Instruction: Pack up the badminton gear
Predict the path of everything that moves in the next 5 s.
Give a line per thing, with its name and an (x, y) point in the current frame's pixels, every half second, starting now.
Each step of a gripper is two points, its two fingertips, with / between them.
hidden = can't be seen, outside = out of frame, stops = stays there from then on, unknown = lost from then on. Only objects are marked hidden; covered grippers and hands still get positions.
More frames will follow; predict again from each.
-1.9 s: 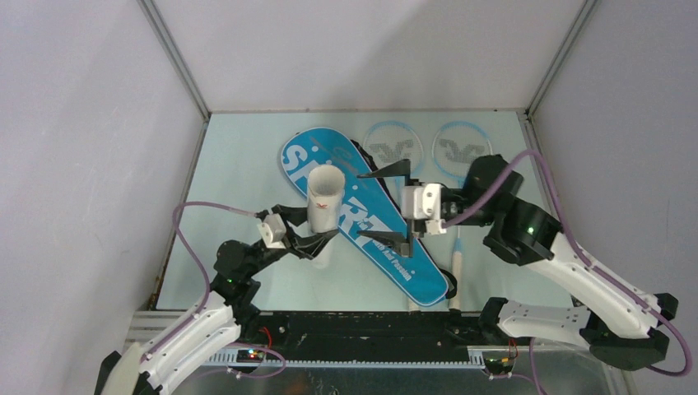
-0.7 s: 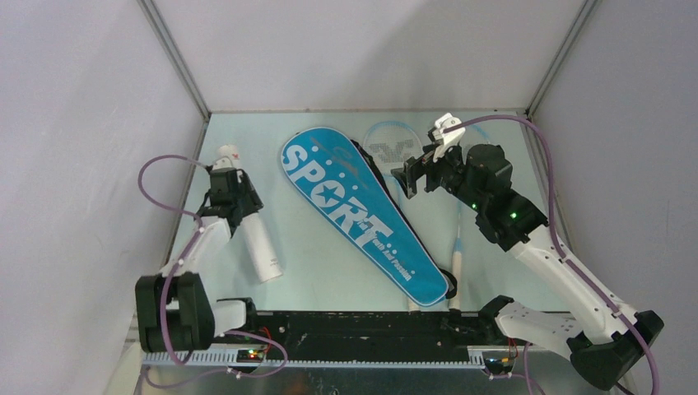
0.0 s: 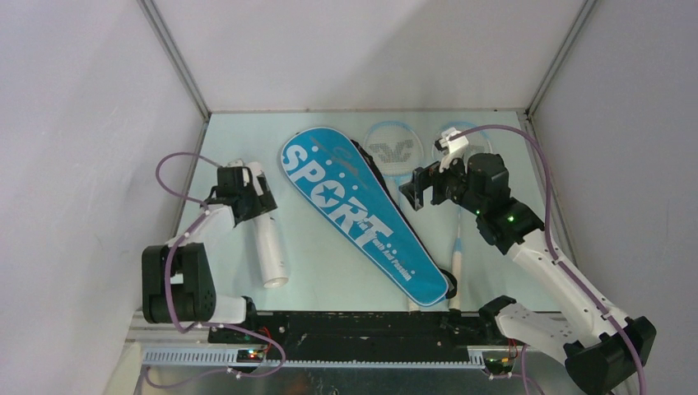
blue racket bag: (358, 206) (358, 206) (358, 206) (358, 206) (360, 205) (355, 199) (347, 191) stops
robot's left gripper: (246, 215)/(273, 205) (237, 186)/(264, 174) (309, 203)/(333, 195) (327, 221)/(350, 213) (332, 216)/(353, 208) (316, 200)/(340, 193) (322, 179)/(345, 171) (322, 184)/(344, 176) (324, 184)/(343, 177) (334, 184)/(334, 184) (329, 179)/(329, 179)
robot's right gripper: (400, 186)/(428, 170) (405, 200)/(431, 193) (394, 210)/(416, 208) (385, 221)/(403, 220) (386, 223)/(386, 223) (383, 208)/(384, 208) (376, 212)/(376, 211) (375, 212)/(375, 212) (371, 215)/(371, 215) (361, 222)/(376, 208) (353, 201)/(378, 185)

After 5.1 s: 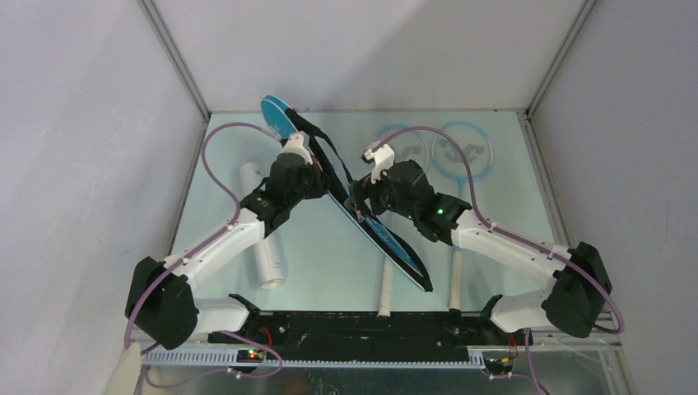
blue racket bag: (341, 191) (341, 193) (341, 196) (344, 197) (339, 200) (333, 209) (310, 188) (337, 182) stops
robot's left gripper: (329, 179)/(329, 179) (328, 178)/(328, 178) (328, 181)/(328, 181) (327, 184)/(327, 184) (283, 187)/(283, 187) (292, 189)/(292, 189) (305, 166)/(305, 166) (321, 156)/(321, 156) stops
robot's right gripper: (346, 203)/(370, 186) (340, 199)/(363, 187) (343, 191)/(366, 181) (358, 188)/(359, 188) (384, 180)/(384, 180) (366, 198)/(372, 198) (366, 175)/(395, 169) (452, 204)/(481, 215) (452, 222)/(470, 230) (451, 221)/(462, 226) (452, 226)/(452, 226)

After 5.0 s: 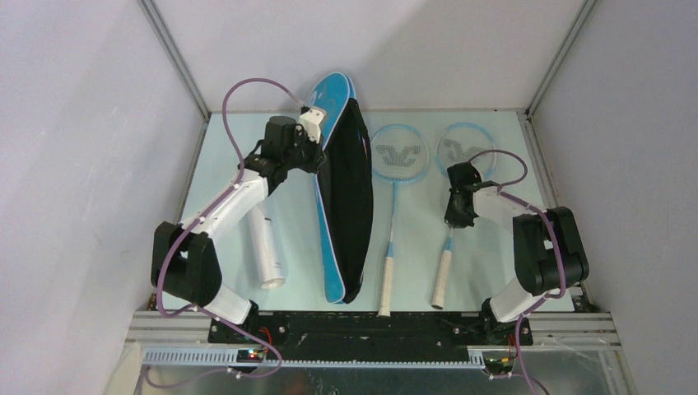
blue racket bag: (341, 184) (335, 182) (331, 183) (326, 184) (322, 188) (325, 182) (316, 156) (324, 139) (330, 138) (330, 143) (335, 152)
blue badminton racket: (456, 207) (449, 196) (413, 193) (379, 218) (351, 199) (347, 186) (339, 168) (337, 153) (340, 153) (340, 152) (345, 159)
robot's left gripper: (325, 157)/(325, 157) (319, 156)/(319, 156) (315, 154)/(315, 154) (319, 157)/(319, 157) (330, 169)/(330, 169) (344, 166)/(344, 166) (341, 151)/(341, 151) (346, 152)/(346, 152) (346, 155)/(346, 155) (341, 151)/(341, 151) (342, 149)/(342, 149)
robot's right gripper: (452, 226)/(452, 226) (452, 218)/(452, 218) (417, 226)/(417, 226) (389, 246)/(389, 246) (359, 213)/(359, 213) (351, 196)/(351, 196) (336, 185)/(336, 184) (335, 184)/(335, 184) (333, 188)/(333, 188) (330, 181)/(330, 181) (333, 180)/(339, 179)

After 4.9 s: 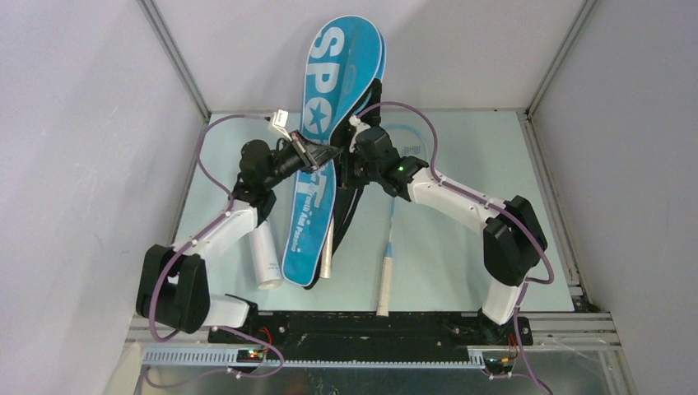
blue racket bag: (332, 144) (344, 173) (356, 202) (357, 212) (353, 214) (346, 205) (348, 196) (363, 222) (348, 224) (341, 225) (341, 228)
blue badminton racket: (342, 153) (353, 177) (364, 201) (365, 210) (361, 212) (354, 204) (358, 197) (363, 212) (346, 216) (339, 219) (339, 222)
robot's left gripper: (341, 149)/(341, 149) (344, 152)/(344, 152) (347, 167)/(347, 167) (347, 177)/(347, 177) (348, 180)/(348, 180) (350, 182)/(350, 182) (355, 174)/(355, 174) (354, 183)/(354, 183) (338, 189)/(338, 189) (330, 192)/(330, 192) (331, 195)/(331, 195)
robot's right gripper: (332, 181)/(334, 181) (339, 184)/(355, 181) (358, 206)/(383, 195) (369, 252)/(384, 244) (376, 254)/(377, 254) (362, 243)/(363, 243) (352, 242)/(353, 242) (352, 226)/(370, 219) (407, 190)/(435, 190) (397, 209)/(424, 215) (391, 216)/(409, 218)

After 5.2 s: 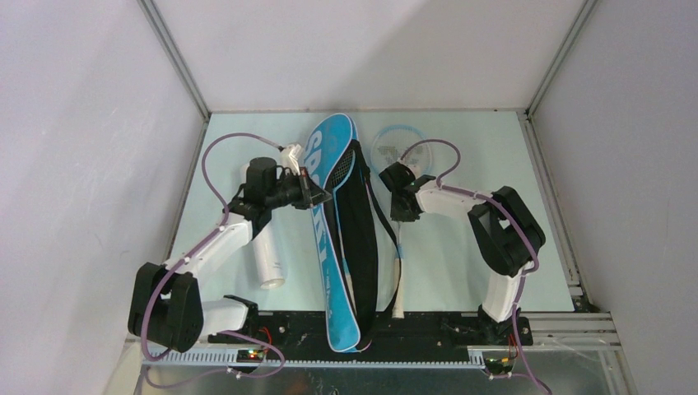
blue racket bag: (341, 229) (342, 221) (343, 212) (343, 208) (343, 211) (343, 213) (342, 213) (341, 213) (339, 212) (335, 215) (353, 222)
blue badminton racket: (339, 223) (340, 215) (340, 208) (340, 204) (341, 206) (341, 209) (341, 209) (340, 209) (339, 208) (336, 211) (348, 216)
blue badminton racket: (400, 213) (401, 215) (401, 217) (396, 219) (381, 220) (367, 222) (359, 220) (355, 216) (350, 211) (345, 212) (351, 217)
robot's left gripper: (330, 195)/(330, 195) (330, 194)/(330, 194) (331, 180)/(331, 180) (330, 173)/(330, 173) (329, 175)/(329, 175) (341, 182)/(341, 182) (352, 190)/(352, 190) (355, 185)/(355, 185) (354, 186)/(354, 186) (346, 190)/(346, 190) (345, 187)/(345, 187)
robot's right gripper: (399, 219)/(403, 219) (423, 214)/(423, 214) (417, 215)/(417, 215) (401, 244)/(401, 244) (385, 254)/(386, 254) (364, 231)/(364, 231) (356, 209)/(356, 209) (352, 210)/(352, 210) (344, 216)/(344, 216) (335, 221)/(335, 221) (336, 219)/(347, 218)

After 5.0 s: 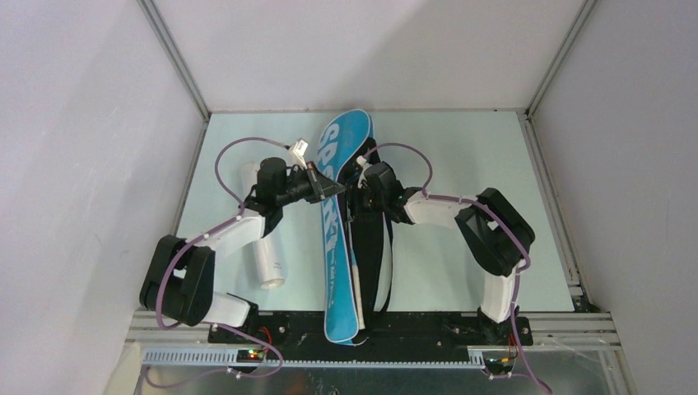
blue racket bag: (352, 223) (361, 218) (356, 225) (359, 223) (358, 222) (366, 209) (361, 192) (379, 209) (391, 214) (399, 217) (401, 220)
blue badminton racket: (348, 216) (355, 214) (352, 217) (354, 216) (351, 216) (356, 203) (359, 198) (375, 207) (387, 211) (396, 215) (397, 220)
blue badminton racket: (350, 217) (357, 216) (353, 218) (356, 217) (351, 217) (356, 203) (360, 198) (379, 203) (391, 206) (397, 210) (398, 215)
robot's left gripper: (345, 187)/(345, 187) (348, 185)/(348, 185) (347, 186)/(347, 186) (346, 185)/(346, 185) (328, 188)/(328, 188) (338, 190)/(338, 190) (339, 193)/(339, 193) (316, 186)/(343, 194) (289, 142)/(302, 176) (296, 198)/(290, 230) (302, 209)/(295, 240)
robot's right gripper: (335, 219)/(345, 219) (349, 211)/(375, 202) (376, 220)/(401, 215) (380, 223)/(386, 223) (383, 201)/(383, 201) (374, 181)/(374, 181) (366, 164)/(366, 164) (381, 173)/(381, 173) (390, 185)/(390, 185) stops

